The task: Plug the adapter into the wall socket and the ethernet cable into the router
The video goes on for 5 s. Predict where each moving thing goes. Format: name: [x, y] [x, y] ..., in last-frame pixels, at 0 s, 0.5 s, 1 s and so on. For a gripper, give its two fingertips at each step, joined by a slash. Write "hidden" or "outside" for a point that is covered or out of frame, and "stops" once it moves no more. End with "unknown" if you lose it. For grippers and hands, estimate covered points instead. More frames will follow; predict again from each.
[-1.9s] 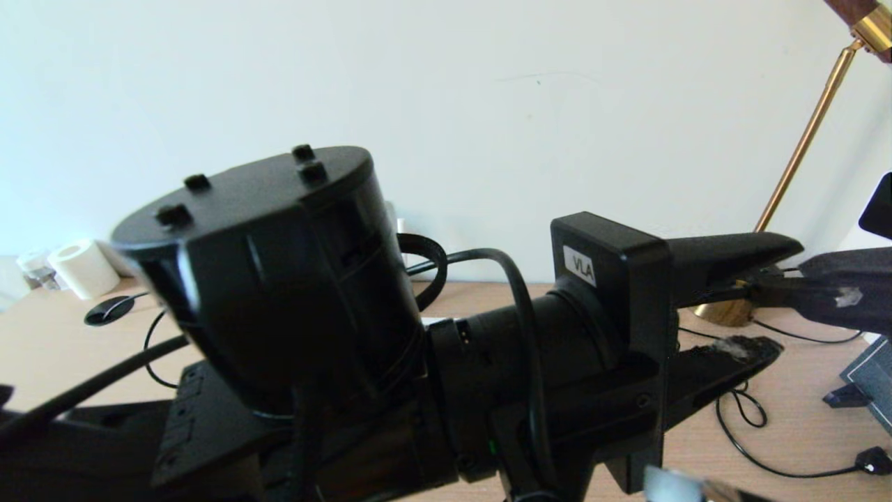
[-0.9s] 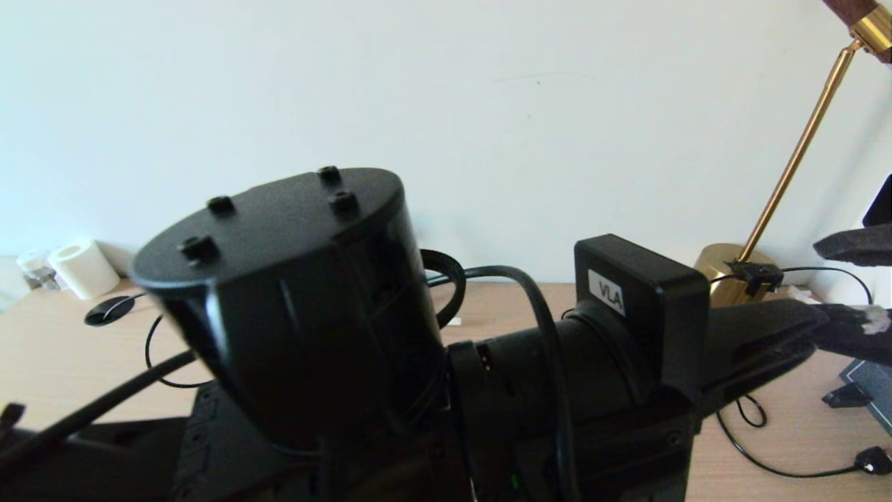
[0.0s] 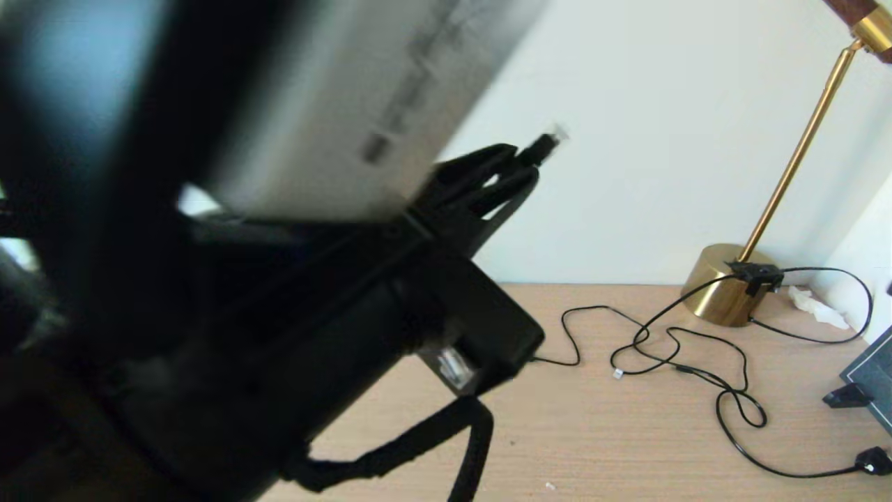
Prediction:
black ethernet cable: [376, 279] [304, 298] [215, 336] [193, 376] [188, 400] [185, 404] [182, 399] [178, 393] [181, 384] [185, 376] [191, 369]
robot's left gripper: [516, 144]/[524, 150] [404, 180]/[410, 183] [310, 230]/[314, 230] [266, 316]/[270, 316] [262, 356]/[265, 356] [255, 352]/[258, 352] [232, 349]/[236, 350] [228, 345]/[232, 345] [232, 323]/[236, 323] [242, 323]/[246, 323] [262, 308]/[266, 308]

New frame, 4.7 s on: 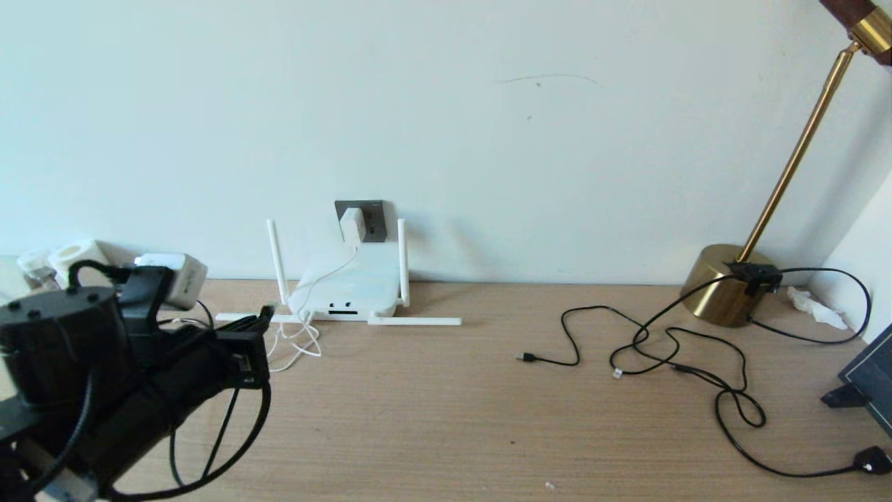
black ethernet cable: [187, 374] [192, 367] [198, 360] [196, 357] [197, 359] [200, 361] stops
robot's left gripper: [249, 315]/[253, 316] [271, 306]/[274, 306] [305, 326]/[308, 326] [319, 344]/[322, 344] [335, 349]/[338, 349] [339, 355]/[342, 355] [345, 356]/[348, 356] [345, 349]/[348, 349] [342, 339]/[344, 340] stops

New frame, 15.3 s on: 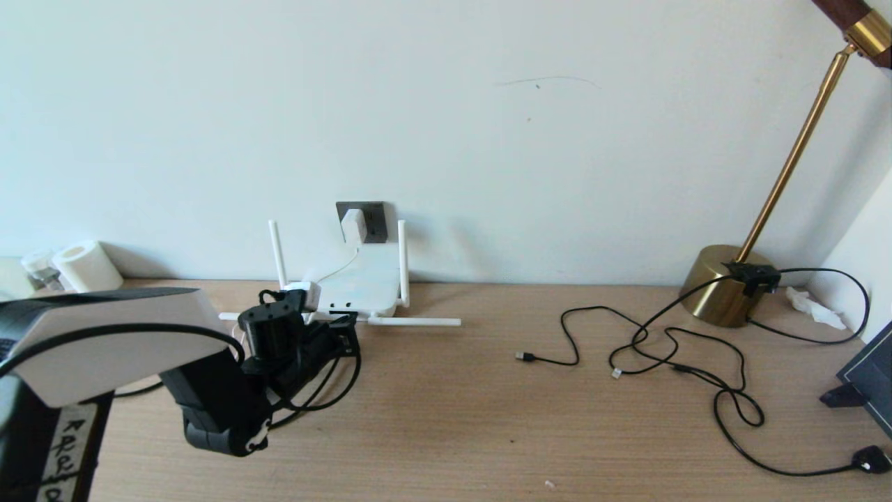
robot's left gripper: [344, 320]/[346, 320] [344, 318]/[346, 318] [330, 318]/[358, 318] [324, 320]/[366, 320] [324, 320]/[372, 321] [315, 313]/[359, 315] [294, 303]/[296, 303] [223, 487]/[226, 488] outside outside outside

